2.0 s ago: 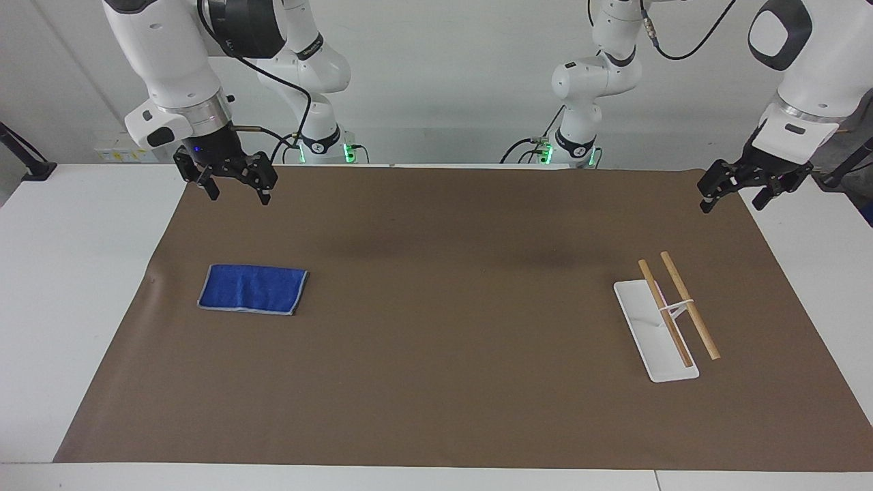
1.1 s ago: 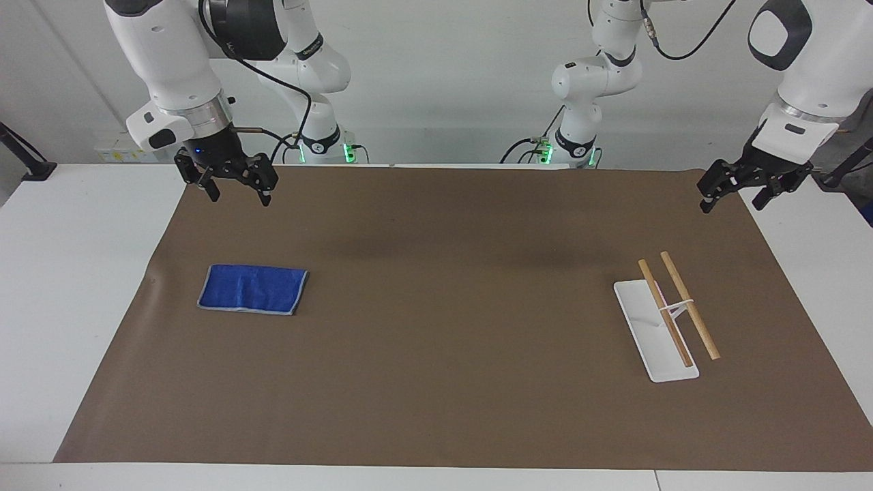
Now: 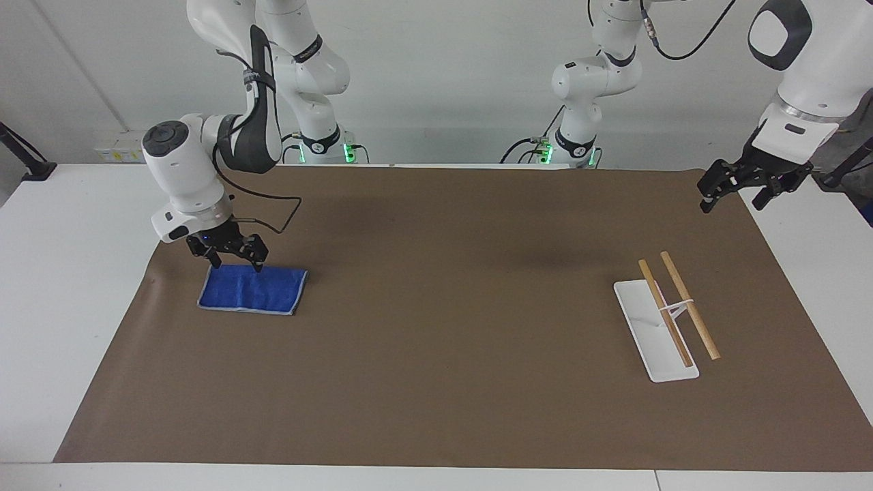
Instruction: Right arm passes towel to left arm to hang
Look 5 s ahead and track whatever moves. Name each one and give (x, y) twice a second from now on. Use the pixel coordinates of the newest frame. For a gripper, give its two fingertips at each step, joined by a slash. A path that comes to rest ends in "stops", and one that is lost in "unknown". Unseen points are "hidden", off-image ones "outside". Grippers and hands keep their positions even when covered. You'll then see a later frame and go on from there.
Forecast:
blue towel: (252, 289) (252, 289) (252, 289) (253, 289) (255, 290) (265, 284) (292, 273) (359, 261) (440, 254) (458, 261) (458, 262)
robot's left gripper: (708, 209)/(756, 206) (708, 209)/(756, 206) (708, 209)/(756, 206) (708, 209)/(756, 206) (708, 209)/(756, 206) (708, 209)/(756, 206) (708, 209)/(756, 206) (708, 209)/(756, 206) (708, 209)/(756, 206) (700, 207)/(749, 205) (677, 207)/(718, 205)
robot's right gripper: (219, 266)/(258, 270) (231, 291)/(268, 293) (237, 286)/(273, 288) (242, 287)/(272, 288) (258, 288)/(262, 288) (251, 269)/(256, 269) (281, 259)/(286, 258) (357, 248)/(362, 247) (435, 241)/(439, 240) (454, 249)/(459, 248) (454, 250)/(459, 249)

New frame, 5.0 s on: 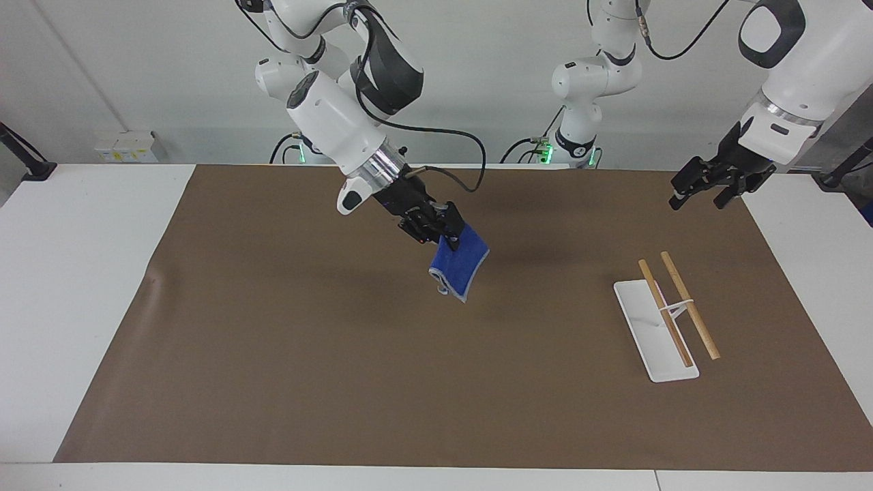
robot's left gripper: (677, 207)/(718, 205) (626, 230)/(648, 222) (588, 239)/(593, 227) (546, 260)/(539, 244) (513, 266)/(503, 252) (498, 264)/(488, 252) (483, 260)/(474, 248) (480, 263)/(472, 250) (476, 262)/(472, 256) (474, 260)/(473, 259) (479, 263)/(479, 262)

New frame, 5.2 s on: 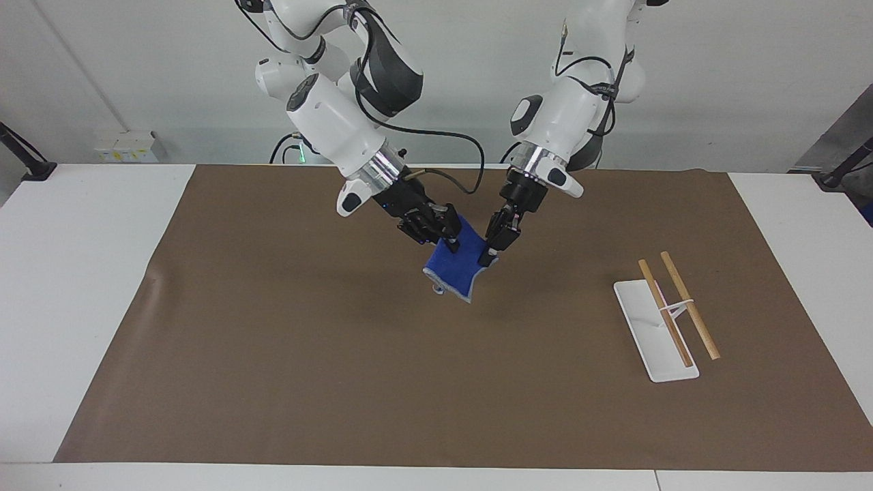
blue towel: (458, 261) (549, 299) (601, 313) (661, 319) (695, 313) (697, 312) (681, 315) (673, 314) stops
robot's left gripper: (485, 265)/(485, 265) (553, 295)/(553, 295) (628, 309)/(628, 309) (701, 311)/(701, 310) (758, 306)/(758, 306) (757, 303)/(756, 303) (729, 295)/(729, 295) (708, 289)/(708, 288) (713, 292)/(703, 279) (712, 290)/(700, 273) (732, 263)/(727, 245)
robot's right gripper: (452, 251)/(458, 251) (375, 260)/(406, 260) (296, 237)/(337, 243) (266, 203)/(310, 210) (258, 206)/(303, 211) (257, 213)/(302, 214) (252, 214)/(298, 215) (242, 208)/(289, 210) (247, 208)/(294, 210) (249, 204)/(296, 204) (249, 191)/(297, 191)

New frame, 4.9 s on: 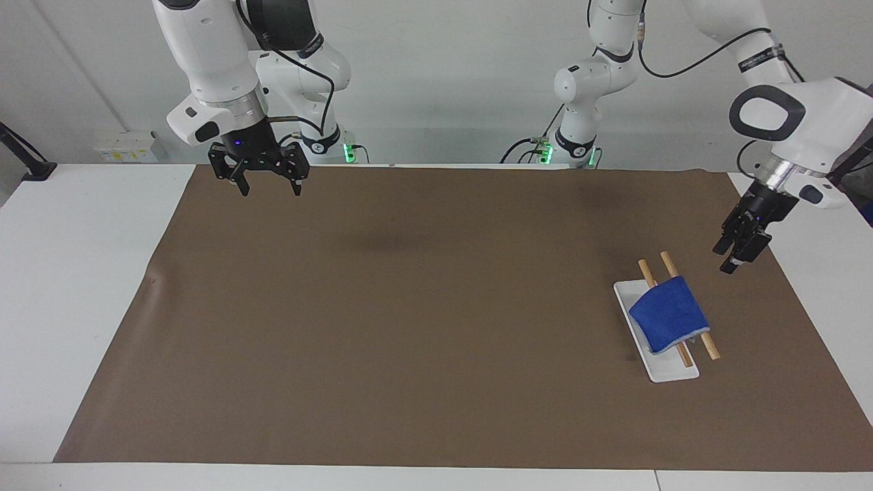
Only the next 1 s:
robot's left gripper: (727, 270)/(720, 253) (736, 235)/(745, 215) (703, 216)/(731, 202)

